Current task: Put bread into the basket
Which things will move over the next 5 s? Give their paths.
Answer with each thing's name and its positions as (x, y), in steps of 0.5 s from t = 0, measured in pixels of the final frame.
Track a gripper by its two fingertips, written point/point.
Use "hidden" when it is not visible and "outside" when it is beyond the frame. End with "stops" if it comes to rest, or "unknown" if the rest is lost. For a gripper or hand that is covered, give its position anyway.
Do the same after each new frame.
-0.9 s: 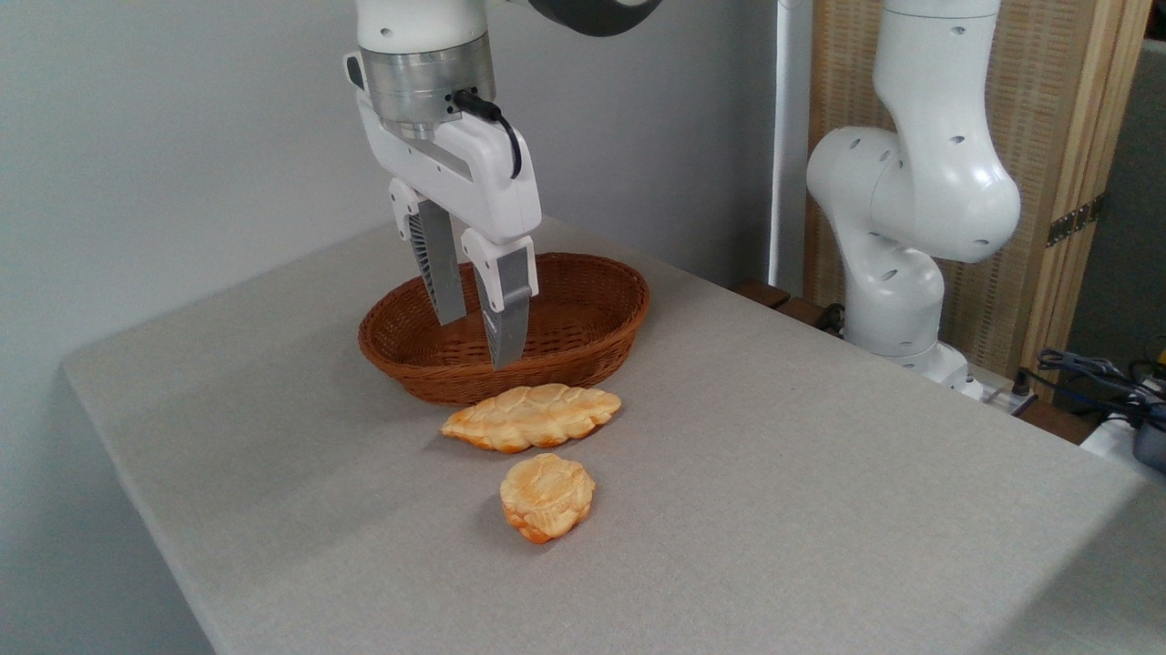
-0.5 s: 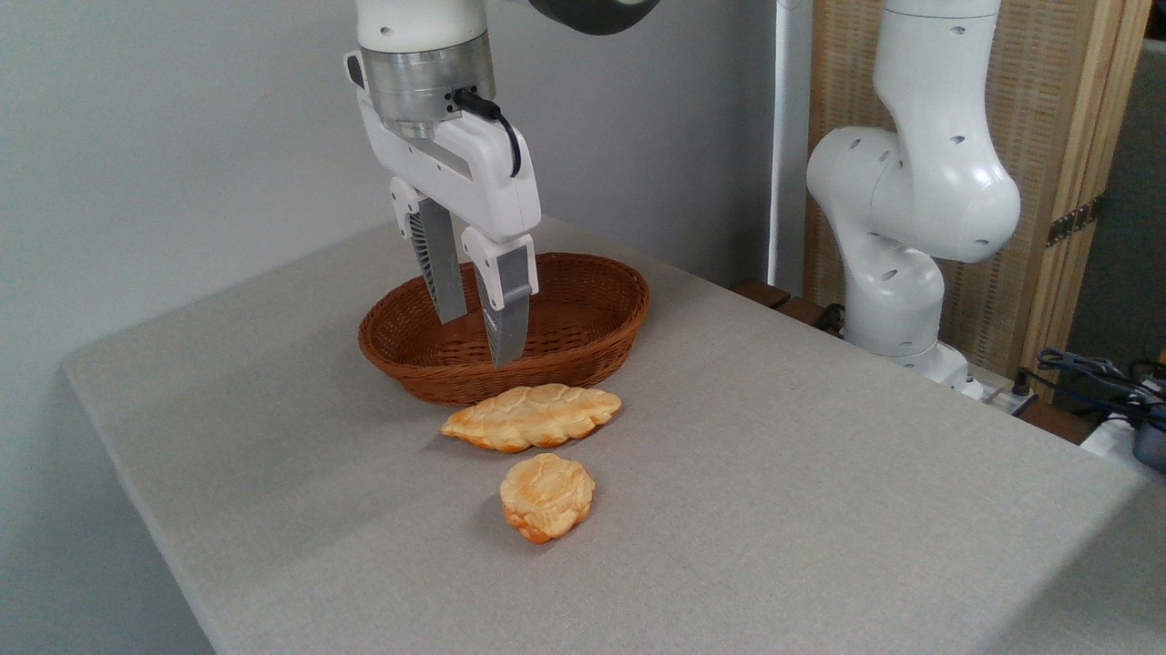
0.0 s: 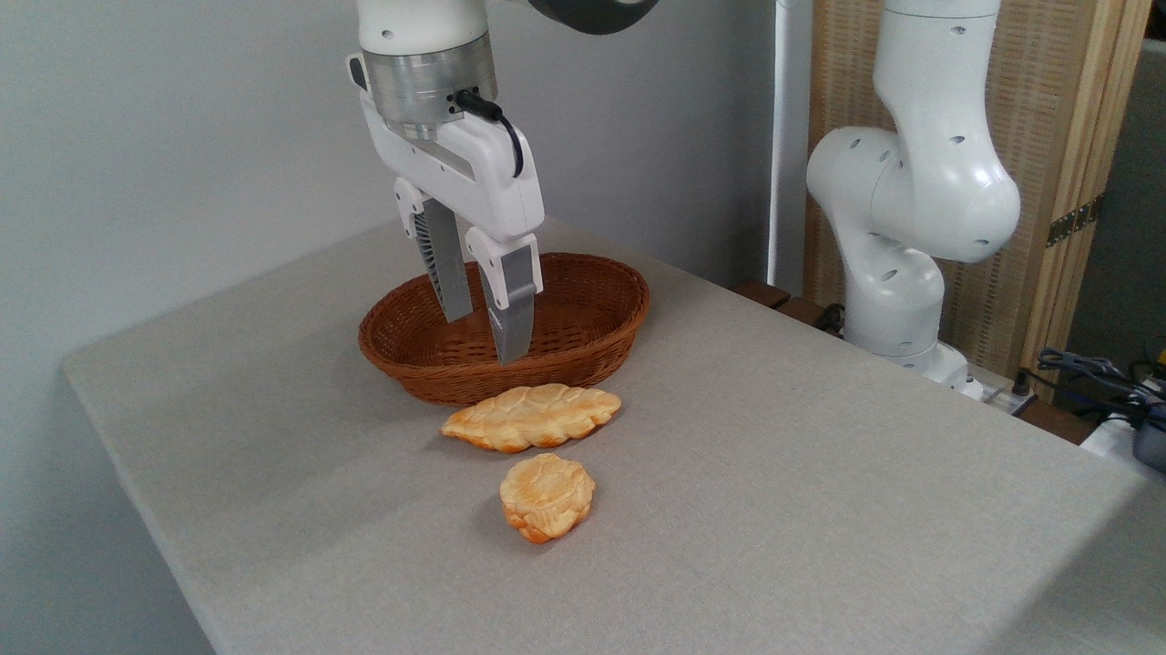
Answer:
round bread roll: (547, 497) (547, 497) (547, 497) (547, 497) (547, 497) (547, 497) (547, 497) (549, 499) (550, 500) (532, 485) (466, 408)
white gripper with gray fingers: (459, 317)/(514, 358) (468, 320)/(523, 364) (497, 392)/(550, 436) (527, 464)/(578, 508) (523, 463)/(574, 508) (519, 463)/(571, 508) (517, 463)/(568, 508) (521, 469)/(568, 512) (525, 474)/(567, 514) (512, 461)/(547, 492) (453, 384)/(479, 410)

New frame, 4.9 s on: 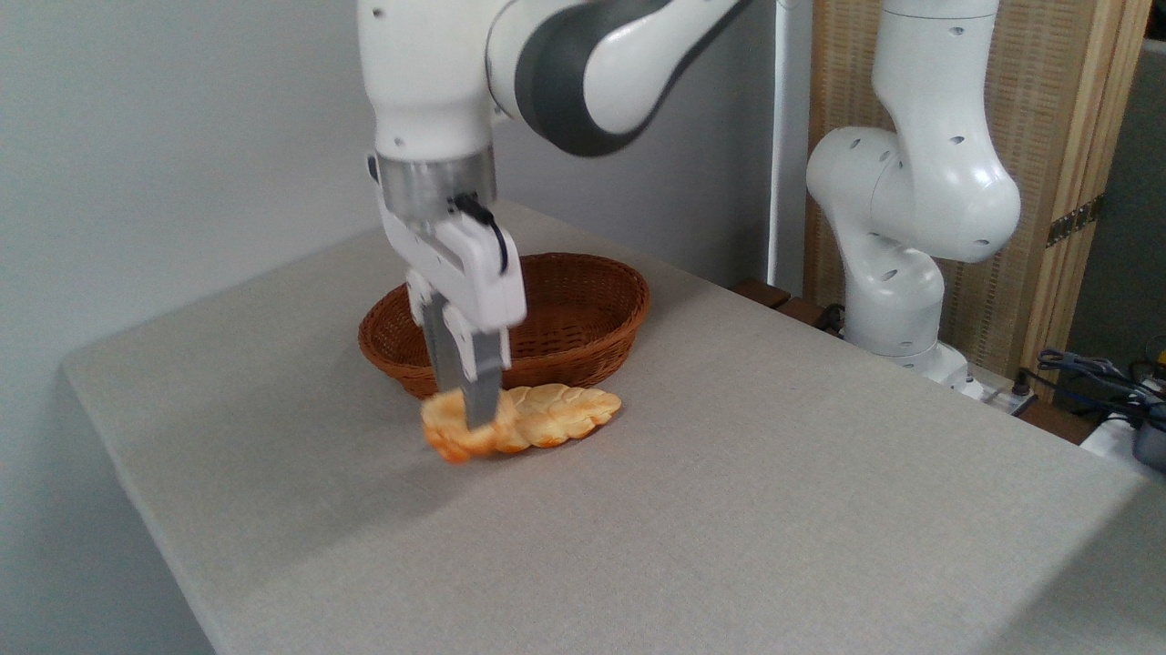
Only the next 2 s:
round bread roll: (466, 422) (464, 352) (474, 318) (492, 331) (492, 331)
white gripper with gray fingers: (454, 397)/(481, 424) (449, 332)/(473, 355) (449, 293)/(473, 318) (438, 289)/(472, 324) (417, 284)/(459, 322)

